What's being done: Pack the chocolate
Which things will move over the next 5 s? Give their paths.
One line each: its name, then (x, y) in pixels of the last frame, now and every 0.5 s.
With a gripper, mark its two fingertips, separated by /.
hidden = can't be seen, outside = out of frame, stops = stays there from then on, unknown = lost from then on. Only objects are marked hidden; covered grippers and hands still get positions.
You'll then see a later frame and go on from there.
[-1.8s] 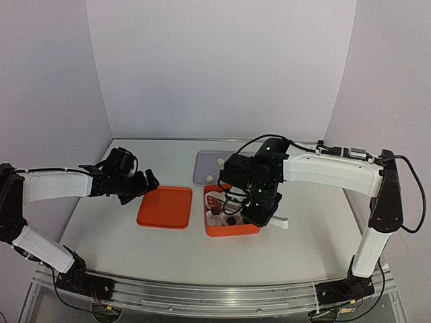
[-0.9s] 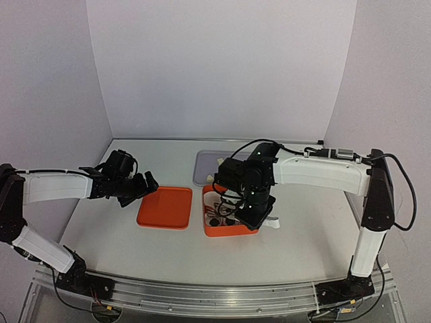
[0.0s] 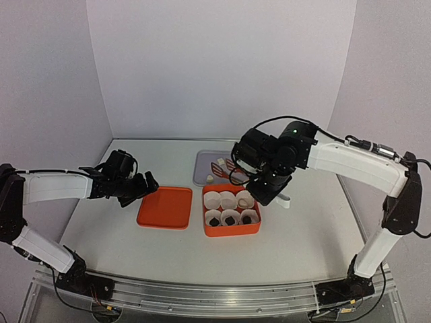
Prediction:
metal tongs: (248, 182) (243, 162) (236, 165) (240, 166) (246, 165) (255, 175) (257, 200) (253, 203) (251, 197) (255, 175) (253, 169)
square white chocolate: (221, 161) (221, 161) (221, 161) (221, 160) (225, 158) (230, 170) (228, 196) (228, 204) stops
robot's left gripper: (135, 196)/(157, 185) (137, 198)/(158, 187) (141, 196)/(163, 187) (142, 196)/(164, 188) (142, 196)/(164, 187) (142, 195)/(164, 186) (144, 196)/(165, 186) (145, 195)/(166, 184) (148, 197)/(169, 187) (160, 180)/(181, 172) (170, 174)/(191, 167)
robot's right gripper: (257, 198)/(266, 190) (249, 171)/(257, 165) (244, 177)/(251, 170) (247, 182)/(251, 179) (251, 168)/(254, 165) (269, 196)/(273, 192) (267, 212)/(271, 208) (261, 215)/(266, 209) (261, 209)/(267, 203) (273, 183)/(278, 177) (262, 176)/(266, 168)

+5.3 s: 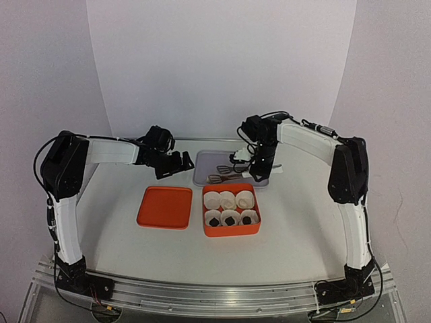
metal tongs: (244, 172) (238, 173) (235, 173) (240, 165) (243, 175) (244, 191) (244, 194) (244, 198) (243, 203) (242, 203) (247, 181)
rounded white chocolate: (210, 179) (210, 179) (208, 179) (211, 166) (211, 174) (212, 191) (213, 191) (213, 196) (214, 201) stops
robot's left gripper: (172, 173)/(192, 166) (172, 174)/(192, 167) (171, 175)/(192, 168) (166, 180)/(186, 174) (159, 182)/(180, 174) (144, 190)/(166, 181) (134, 202)/(156, 191) (131, 203)/(153, 192) (129, 206)/(152, 195) stops
robot's right gripper: (258, 180)/(260, 172) (253, 181)/(255, 172) (251, 178)/(251, 173) (253, 170)/(255, 165) (257, 191)/(258, 185) (260, 199)/(261, 193) (258, 203)/(260, 197) (258, 209)/(260, 204) (255, 212)/(258, 205) (254, 213)/(258, 205) (258, 194)/(264, 186)

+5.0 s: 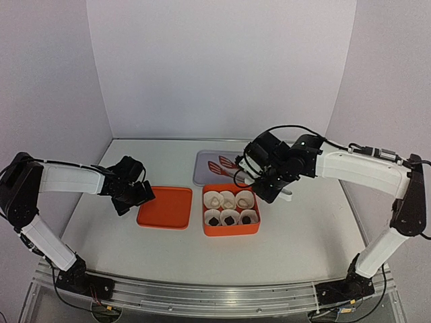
metal tongs: (248, 179) (307, 189) (308, 213) (313, 214) stops
orange lid: (165, 207) (165, 207) (165, 207) (168, 200) (159, 192) (169, 180) (193, 176) (211, 171) (221, 165) (212, 169) (205, 166)
robot's left gripper: (129, 208)/(151, 196) (130, 209)/(148, 202) (135, 201)/(148, 197) (141, 198)/(141, 198) (132, 192)/(132, 192) (141, 176)/(141, 176) (168, 165)/(168, 165) (182, 164)/(182, 164) (170, 159)/(191, 154) (165, 159)/(187, 141) (159, 178)/(176, 157)
robot's right gripper: (259, 192)/(265, 184) (308, 196)/(318, 195) (301, 216)/(315, 217) (297, 212)/(317, 216) (296, 193)/(320, 192) (275, 180)/(296, 171) (242, 158)/(255, 170) (225, 167)/(233, 177) (231, 172)/(232, 172) (230, 175)/(231, 173) (225, 161)/(225, 159)

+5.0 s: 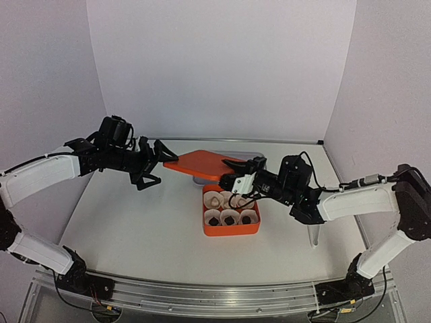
orange lid: (205, 165) (200, 168) (196, 176) (195, 175) (181, 154) (172, 135) (179, 135) (180, 136) (209, 152) (225, 178) (227, 197)
robot's left gripper: (161, 180)/(178, 159) (175, 178)/(181, 158) (176, 170)/(177, 164) (175, 166)/(175, 164) (162, 147)/(163, 146) (152, 130)/(152, 128) (158, 130)/(157, 129) (158, 134)/(158, 132) (154, 162)/(158, 142) (141, 200)/(156, 182) (164, 199)/(180, 184)
robot's right gripper: (224, 163)/(225, 161) (219, 167)/(220, 164) (210, 177)/(211, 173) (205, 192)/(214, 168) (220, 211)/(242, 181) (233, 132)/(246, 143) (205, 147)/(214, 165) (192, 142)/(193, 145) (213, 152)/(213, 154) (244, 178)/(245, 180) (238, 191)/(239, 192)

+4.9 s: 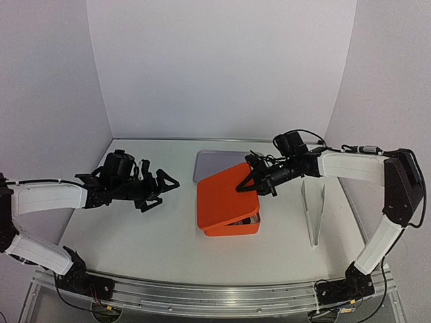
orange lid: (227, 196) (229, 201) (231, 195) (231, 192) (228, 193) (226, 194) (227, 198) (229, 202) (232, 202) (234, 202) (236, 202)
robot's left gripper: (162, 200)/(178, 185) (184, 204)/(201, 192) (189, 202)/(207, 189) (192, 204)/(210, 193) (194, 202)/(211, 190) (196, 203)/(211, 192) (200, 209)/(213, 201) (202, 208)/(215, 202) (204, 208)/(216, 202) (206, 205)/(221, 198) (210, 205)/(226, 200)
robot's right gripper: (238, 190)/(239, 191) (239, 195)/(240, 196) (241, 186)/(242, 187) (242, 186)/(243, 187) (238, 185)/(239, 186) (235, 189)/(236, 190) (240, 190)/(241, 192) (247, 191)/(253, 200) (255, 190)/(265, 198) (258, 186)/(270, 195) (257, 196)/(270, 205)

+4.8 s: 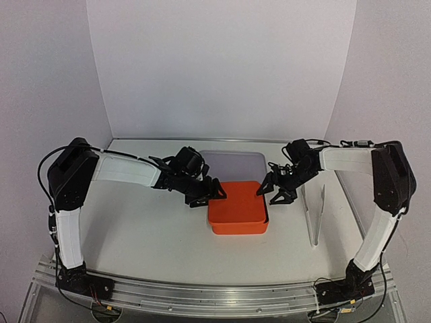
robot's left gripper: (209, 203)/(225, 197) (211, 206)/(229, 201) (212, 203)/(231, 200) (211, 202)/(231, 200) (210, 202)/(231, 200) (208, 203)/(230, 200) (206, 204)/(231, 202) (201, 214)/(229, 213) (200, 214)/(228, 213) (208, 214)/(236, 214) (209, 212)/(237, 213)
robot's right gripper: (258, 193)/(271, 202) (252, 201)/(265, 209) (250, 203)/(263, 211) (252, 204)/(262, 210) (253, 204)/(262, 210) (253, 206)/(259, 211) (251, 205)/(260, 211) (249, 211)/(262, 220) (250, 217)/(264, 225) (250, 219)/(262, 226) (253, 220)/(261, 224)

